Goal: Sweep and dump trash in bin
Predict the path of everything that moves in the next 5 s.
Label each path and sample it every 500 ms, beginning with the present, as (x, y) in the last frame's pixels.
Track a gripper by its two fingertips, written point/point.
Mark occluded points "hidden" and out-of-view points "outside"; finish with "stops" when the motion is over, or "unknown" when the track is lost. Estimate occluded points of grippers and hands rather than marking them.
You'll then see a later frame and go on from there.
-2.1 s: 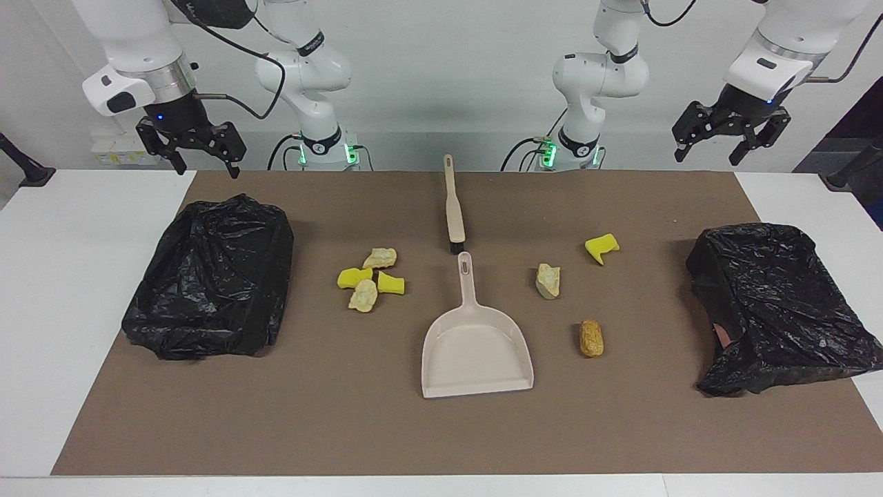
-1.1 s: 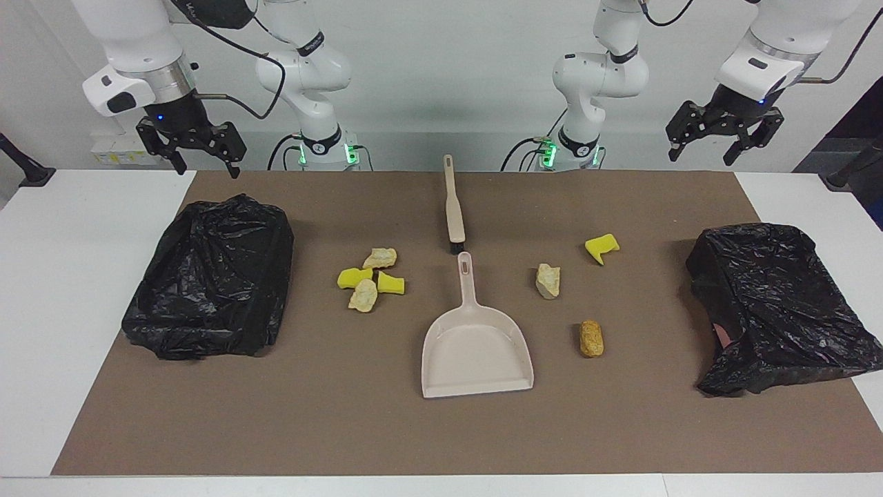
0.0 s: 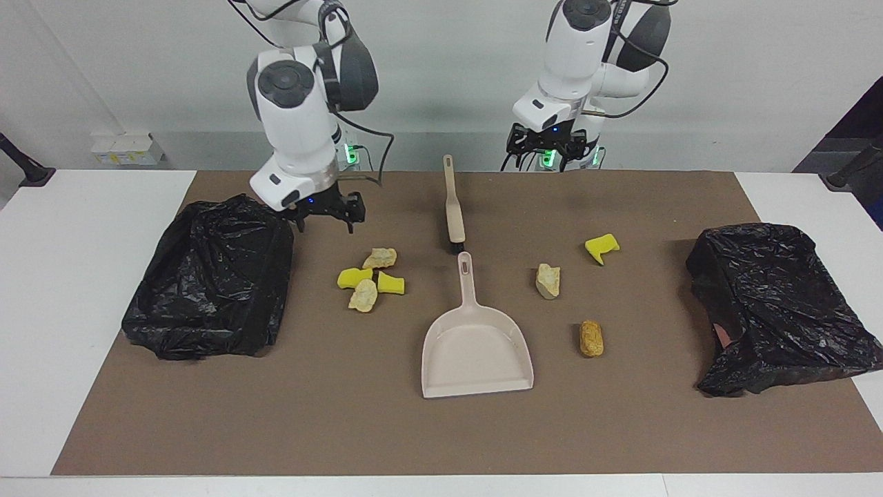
beige dustpan: (476, 345) (476, 345) (476, 345) (476, 345) (476, 345) (470, 348) (473, 338) (457, 293) (475, 266) (481, 261) (484, 259)
beige hand brush: (454, 208) (454, 208) (454, 208) hidden hidden (476, 207) (543, 239) (620, 283) (641, 327) (625, 319) (588, 297)
brown bread roll: (590, 338) (590, 338) (590, 338) (590, 338) (590, 338) (590, 338) (590, 338) (590, 338) (590, 338) (584, 334) (556, 314)
robot's left gripper: (522, 165)/(563, 169) (467, 168)/(503, 171) (441, 177)/(474, 179) (436, 181)/(464, 184) (441, 185)/(459, 186) (468, 188)/(477, 189) (547, 203)/(557, 205) (626, 245)/(638, 248) (653, 290)/(664, 295) (644, 289)/(654, 295) (614, 263)/(622, 270)
robot's right gripper: (301, 226)/(346, 227) (376, 268)/(416, 268) (418, 277)/(457, 279) (442, 285)/(480, 285) (445, 287)/(480, 286) (455, 290)/(468, 289) (440, 287)/(452, 281) (395, 263)/(403, 252) (421, 248)/(426, 238) (430, 244)/(434, 233) (432, 241)/(437, 231)

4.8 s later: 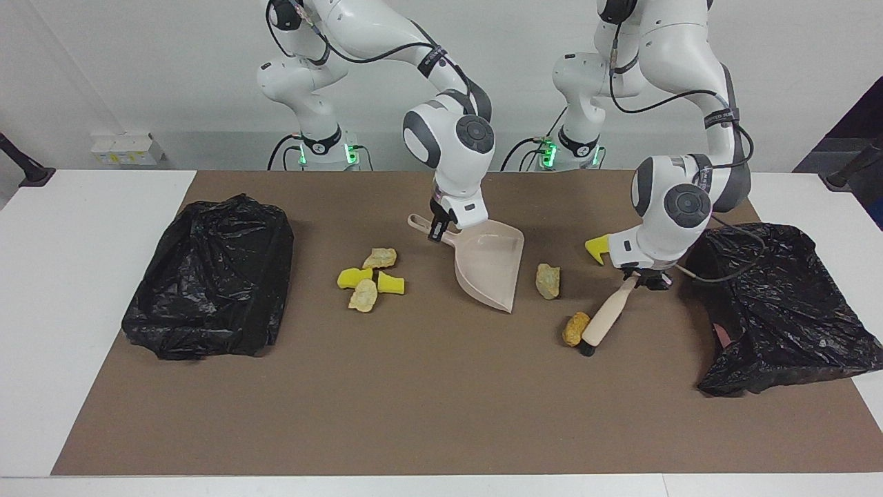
beige hand brush: (610, 312) (558, 276) (538, 248) (598, 236) (625, 224) (628, 226) (581, 241) (523, 234) (518, 223) (558, 242) (557, 248)
brown bread roll: (575, 329) (528, 294) (480, 274) (472, 271) stops
pale bread chunk: (548, 280) (532, 264) (503, 261) stops
yellow sponge piece: (602, 247) (602, 247) (602, 247) (602, 247) (602, 247) (599, 248) (563, 263) (525, 270) (530, 263) (530, 259) (526, 255)
robot's left gripper: (627, 278)/(636, 284) (575, 242)/(583, 248) (530, 210)/(540, 214) (592, 198)/(602, 199) (606, 190)/(616, 187) (601, 197)/(610, 193) (555, 217)/(563, 214) (508, 211)/(517, 211) (505, 192)/(515, 192) (549, 206)/(559, 206) (552, 216)/(562, 217)

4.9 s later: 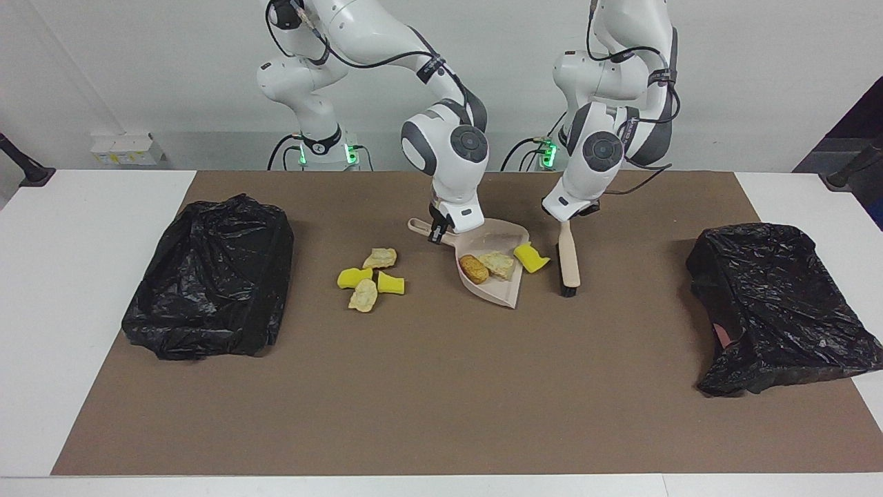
beige dustpan: (487, 257) (487, 255) (487, 255) (485, 258) (478, 262) (439, 258) (369, 243) (252, 241) (186, 243) (185, 248) (182, 230)
beige hand brush: (567, 253) (528, 236) (535, 225) (536, 212) (538, 204) (528, 199) (498, 190) (484, 184) stops
brown bread roll: (473, 269) (472, 269) (472, 270) (470, 272) (461, 277) (419, 273) (342, 259) (221, 256) (161, 257) (213, 274) (221, 287)
pale bread chunk: (498, 265) (494, 261) (496, 264) (495, 267) (488, 272) (448, 267) (377, 252) (257, 251) (198, 252) (234, 262) (234, 256)
yellow sponge piece: (531, 257) (511, 251) (513, 248) (514, 245) (507, 245) (470, 239) (405, 222) (289, 221) (219, 224) (219, 229) (232, 227)
robot's left gripper: (558, 218)/(567, 218) (526, 203)/(535, 203) (531, 190)/(540, 190) (536, 176)/(546, 176) (530, 168)/(540, 168) (525, 174)/(535, 172) (486, 162)/(494, 162) (473, 162)/(482, 162) (472, 162)/(481, 162) (461, 170)/(490, 170) (506, 209)/(543, 211)
robot's right gripper: (434, 243)/(438, 233) (434, 244)/(438, 234) (434, 244)/(438, 234) (431, 245)/(435, 235) (427, 248)/(432, 238) (390, 254)/(394, 243) (304, 225)/(311, 214) (169, 218)/(179, 207) (98, 212)/(109, 201) (113, 221)/(120, 209) (117, 197)/(125, 184)

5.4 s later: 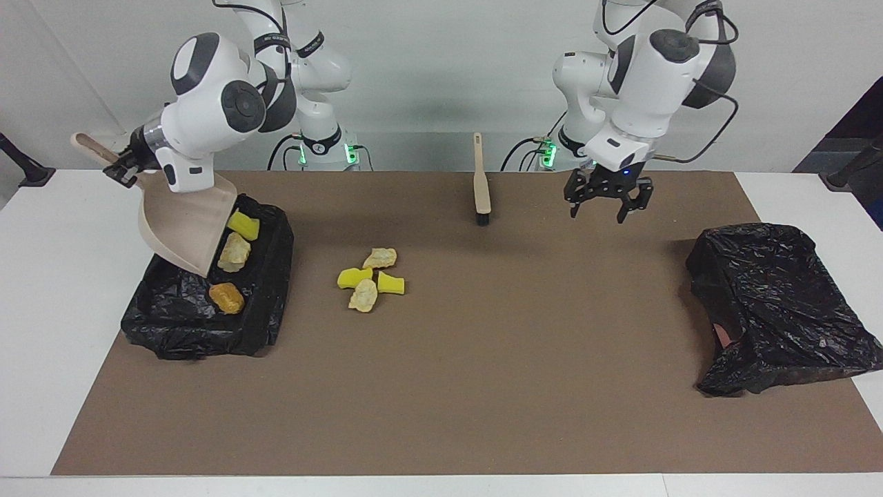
beige dustpan: (179, 217) (206, 183) (290, 218) (392, 262) (460, 294) (486, 310) stops
brown bread roll: (226, 297) (209, 310) stops
robot's left gripper: (575, 215)/(618, 220) (650, 168)/(701, 176) (670, 161)/(722, 169) (678, 159)/(731, 167) (689, 155)/(740, 161) (689, 156)/(740, 161) (688, 156)/(740, 161) (643, 178)/(693, 187) (554, 217)/(598, 225) (495, 236)/(533, 243) (479, 253)/(515, 257)
robot's right gripper: (109, 172)/(118, 160) (130, 139)/(142, 129) (249, 161)/(264, 157) (385, 207)/(399, 207) (464, 243)/(477, 243) (480, 258)/(493, 258) (479, 240)/(512, 239) (471, 189)/(507, 186) (465, 150)/(496, 147) (459, 155)/(488, 153) (472, 155)/(481, 155)

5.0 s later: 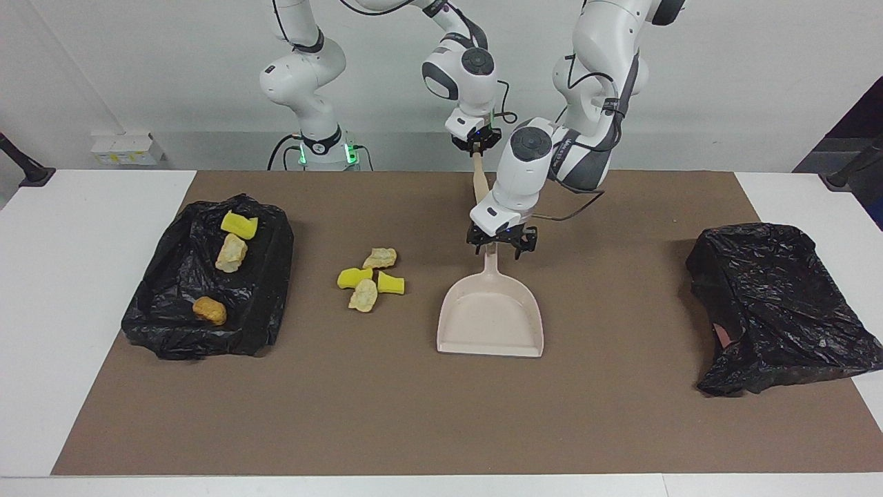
beige dustpan: (490, 311) (489, 312) (491, 315) (488, 300) (472, 280) (466, 271) (472, 269) (482, 269) (490, 270) (487, 266) (486, 263)
beige hand brush: (481, 185) (461, 181) (397, 190) (323, 244) (333, 264) (370, 259) (413, 249) (445, 237) (419, 235) (398, 238) (445, 234)
pale bread chunk: (381, 258) (381, 258) (381, 258) (381, 258) (383, 257) (399, 250) (423, 241) (442, 235) (434, 250) (434, 253) (457, 233)
yellow sponge piece: (355, 277) (355, 277) (355, 277) (355, 277) (362, 277) (395, 269) (436, 258) (466, 251) (466, 261) (462, 257) (474, 246)
yellow sponge piece: (390, 283) (390, 283) (390, 283) (390, 283) (393, 284) (422, 274) (463, 261) (491, 256) (500, 257) stops
pale bread chunk: (363, 295) (363, 295) (363, 295) (363, 295) (366, 295) (397, 289) (442, 280) (476, 278) (486, 279) (483, 274) (482, 271)
robot's left gripper: (479, 253)/(515, 257) (485, 256)/(501, 258) (504, 260)/(516, 263) (528, 255)/(537, 263) (525, 250)/(530, 260) (516, 244)/(520, 253) (521, 242)/(525, 252) (536, 250)/(539, 260) (545, 253)/(548, 264) (540, 250)/(543, 260) (539, 247)/(542, 257)
robot's right gripper: (472, 155)/(481, 155) (454, 148)/(463, 148) (388, 149)/(398, 148) (305, 203)/(316, 203) (318, 223)/(328, 222) (356, 221)/(366, 219) (403, 211)/(412, 209) (430, 199)/(440, 196) (398, 191)/(408, 189) (384, 198)/(393, 196) (438, 195)/(447, 193)

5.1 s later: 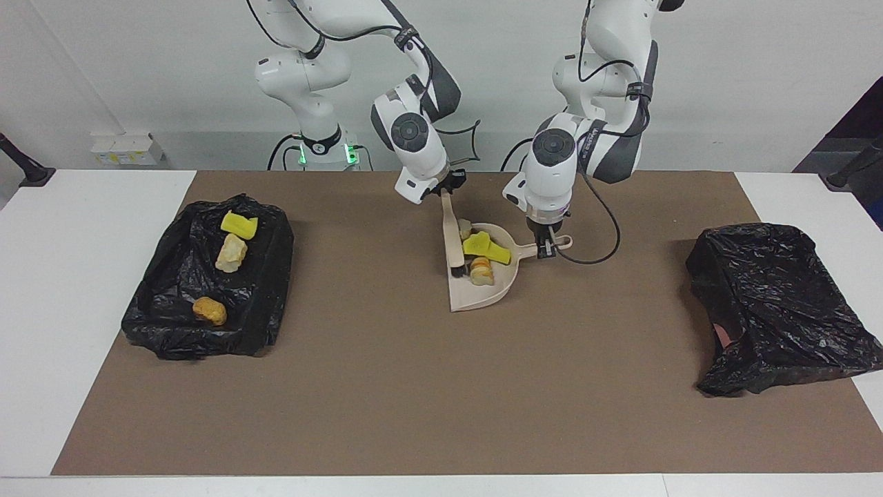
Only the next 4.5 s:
beige dustpan: (486, 262) (498, 265) (508, 263) (514, 260) (516, 254) (515, 252) (542, 250) (595, 250) (697, 250) (789, 252)
beige hand brush: (453, 233) (442, 231) (436, 231) (444, 232) (471, 232) (481, 228) (464, 220) (454, 213) (461, 210) (465, 208)
pale bread chunk: (461, 229) (460, 241) (463, 245) (472, 244) (490, 239) (502, 234) (529, 232) (578, 231) (670, 232) (753, 237)
yellow sponge piece: (476, 244) (479, 252) (486, 253) (496, 250) (508, 245) (516, 248) (545, 247) (599, 245) (702, 242) (793, 243)
yellow sponge piece: (498, 253) (510, 254) (519, 254) (527, 252) (532, 247) (536, 256) (565, 257) (622, 255) (732, 251) (830, 250)
pale bread chunk: (481, 271) (493, 273) (502, 272) (509, 269) (516, 267) (515, 269) (543, 268) (599, 267) (707, 266) (804, 268)
robot's left gripper: (539, 247)/(542, 258) (553, 251)/(555, 262) (565, 253)/(567, 264) (572, 250)/(574, 260) (570, 238)/(573, 248) (569, 239)/(571, 248) (580, 242)/(581, 253) (654, 235)/(658, 245) (766, 218)/(777, 227) (849, 211)/(863, 220)
robot's right gripper: (441, 194)/(450, 192) (422, 193)/(432, 191) (417, 192)/(426, 190) (421, 200)/(430, 198) (456, 195)/(465, 192) (466, 190)/(475, 188) (450, 186)/(459, 184) (449, 166)/(459, 166) (456, 165)/(465, 165) (457, 173)/(466, 172)

